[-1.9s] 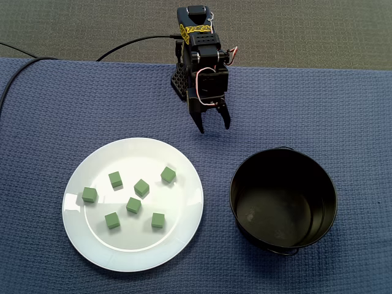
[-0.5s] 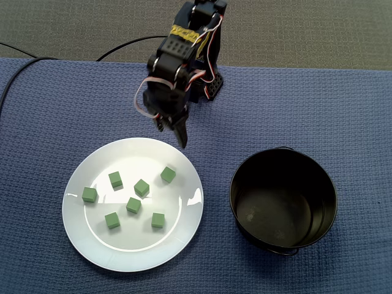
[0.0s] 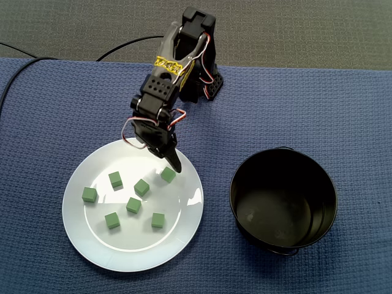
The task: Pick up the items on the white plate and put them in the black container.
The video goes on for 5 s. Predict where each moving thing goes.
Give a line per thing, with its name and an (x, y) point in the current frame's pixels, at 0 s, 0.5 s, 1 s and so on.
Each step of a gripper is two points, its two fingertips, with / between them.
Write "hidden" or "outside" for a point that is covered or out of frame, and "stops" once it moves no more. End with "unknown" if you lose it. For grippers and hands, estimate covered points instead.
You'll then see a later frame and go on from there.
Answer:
green cube: (168, 175) (168, 175) (168, 175) (166, 174) (168, 168) (187, 143) (228, 150) (269, 190) (261, 204) stops
gripper: (152, 151)/(167, 169) (145, 161)/(160, 177) (144, 167)/(157, 181) (156, 167)/(169, 179) (157, 170)/(159, 171) (150, 144)/(151, 146) (247, 148)/(249, 148) (263, 185)/(266, 187) (234, 163)/(264, 177) (123, 151)/(140, 172) (123, 169)/(141, 188)

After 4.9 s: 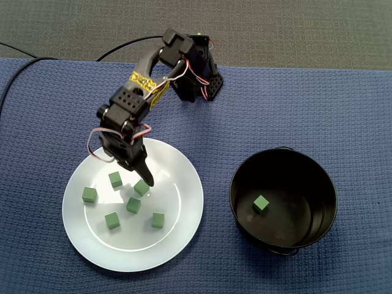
green cube: (141, 187) (141, 187) (141, 187) (186, 185) (231, 182) (275, 179) (279, 189) (284, 200) stops
gripper: (122, 166)/(139, 185) (129, 177)/(145, 194) (130, 181)/(138, 190) (129, 179)/(130, 180) (159, 126)/(161, 127) (267, 181)/(269, 182) (263, 185)/(289, 200) (145, 144)/(172, 166) (103, 153)/(109, 179) (115, 165)/(119, 189) (115, 169)/(118, 188)

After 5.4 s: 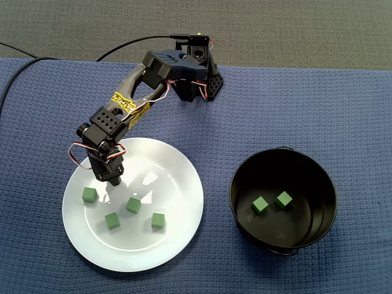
green cube: hidden hidden (220, 116) (256, 175) (264, 184) stops
green cube: (158, 221) (158, 221) (158, 221) (158, 221) (158, 221) (158, 221) (158, 221) (158, 218) (162, 212) (167, 206) (167, 206)
gripper: (113, 172)/(113, 174) (95, 146)/(95, 148) (214, 122)/(216, 122) (259, 184)/(261, 185) (256, 174)/(275, 188) (147, 136)/(146, 159) (144, 174)/(134, 205) (158, 197)/(153, 222) (157, 198)/(156, 204) (150, 189)/(150, 189) (158, 190)/(155, 208)

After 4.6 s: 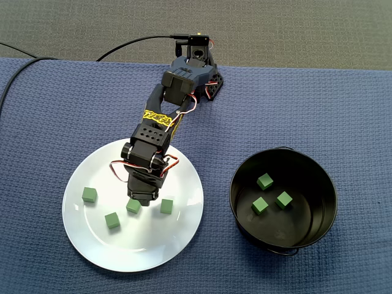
green cube: (167, 206) (167, 206) (167, 206) hidden hidden (239, 158) (285, 191) (277, 217) stops
gripper: (150, 188)/(150, 188) (163, 190)/(160, 208) (167, 190)/(164, 207) (167, 192)/(166, 194) (151, 167)/(150, 168) (288, 139)/(291, 139) (279, 193)/(281, 193) (248, 177)/(274, 191) (129, 161)/(117, 182) (141, 184)/(127, 208) (143, 189)/(135, 203)

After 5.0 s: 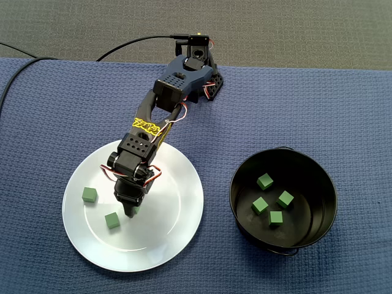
green cube: (134, 205) hidden (178, 138) (264, 134) (295, 176) (297, 204) (298, 208) stops
green cube: (112, 221) (112, 221) (112, 221) (112, 221) (112, 221) (112, 221) (112, 221) (112, 221) (112, 221) (111, 220) (134, 209)
gripper: (143, 189)/(135, 203) (142, 189)/(141, 191) (129, 160)/(128, 162) (274, 124)/(276, 124) (294, 186)/(296, 187) (274, 179)/(297, 191) (136, 139)/(144, 157) (107, 187)/(114, 208) (109, 206)/(117, 225) (107, 210)/(112, 224) (104, 209)/(104, 210)

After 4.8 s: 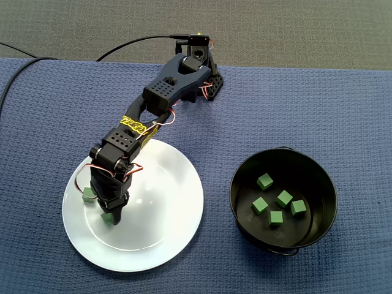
green cube: (109, 218) (172, 195) (235, 172) (287, 165) (293, 224) (291, 235) stops
gripper: (106, 210)/(108, 216) (106, 203)/(106, 205) (147, 144)/(148, 145) (289, 166)/(291, 166) (277, 180)/(295, 187) (151, 156)/(175, 167) (70, 163)/(92, 179) (78, 180)/(100, 191) (72, 189)/(95, 201) (69, 191)/(89, 202) (67, 193)/(74, 197)

